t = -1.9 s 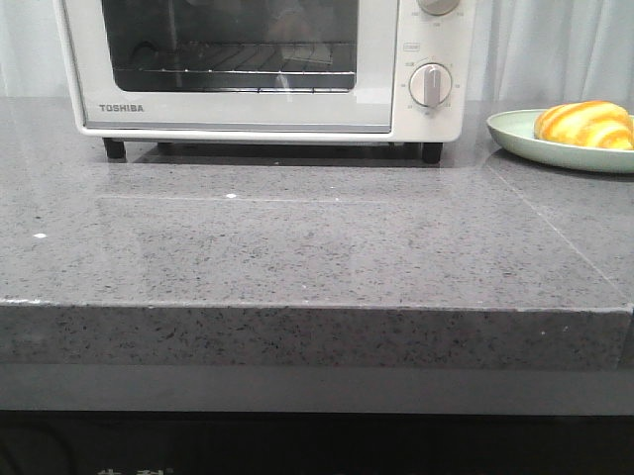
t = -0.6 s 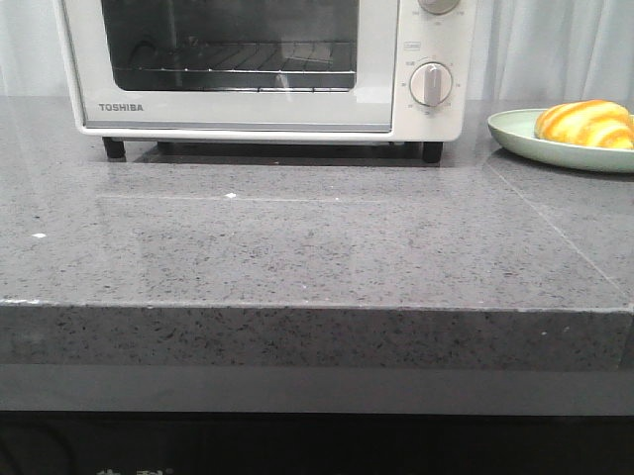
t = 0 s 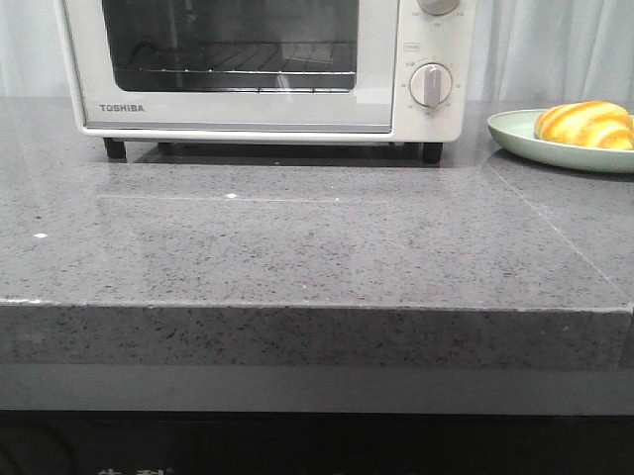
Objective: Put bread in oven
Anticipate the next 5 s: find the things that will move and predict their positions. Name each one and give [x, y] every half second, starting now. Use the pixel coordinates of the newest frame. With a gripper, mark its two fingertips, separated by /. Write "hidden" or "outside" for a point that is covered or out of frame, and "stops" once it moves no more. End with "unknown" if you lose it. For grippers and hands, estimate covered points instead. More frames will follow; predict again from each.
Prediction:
oven door with glass window: [230, 61] [230, 61] [230, 61] [230, 61] [230, 61] [228, 61] [218, 65] [215, 129] [213, 166] stops
wire oven rack: [244, 58] [244, 58] [244, 58] [244, 58] [244, 58] [243, 56] [240, 53] [240, 68] [240, 76] stops
robot's right gripper: outside outside outside outside outside outside outside outside outside [596, 101]/outside [581, 142]/[626, 146]

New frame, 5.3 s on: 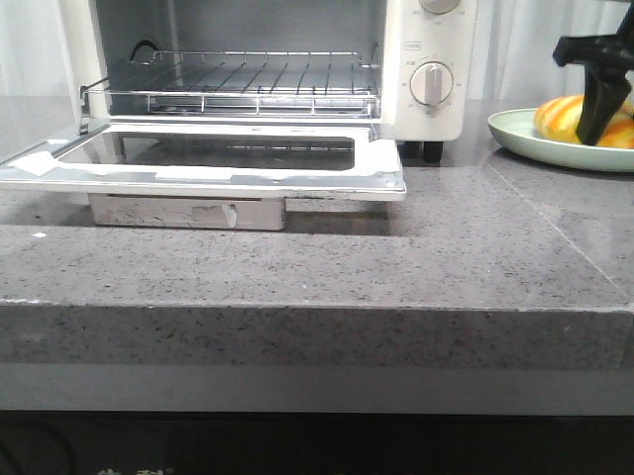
golden croissant: [586, 123] [613, 22] hidden [302, 16] [298, 28] [290, 43] [284, 42] [285, 54] stops
robot's right gripper: [586, 134]/[628, 138] [632, 16]/outside outside [401, 10]/[459, 39] [261, 37]/[315, 41] [283, 59]/[326, 54] [269, 46]/[312, 43] [264, 58]/[326, 52] [324, 34]/[395, 22] outside outside

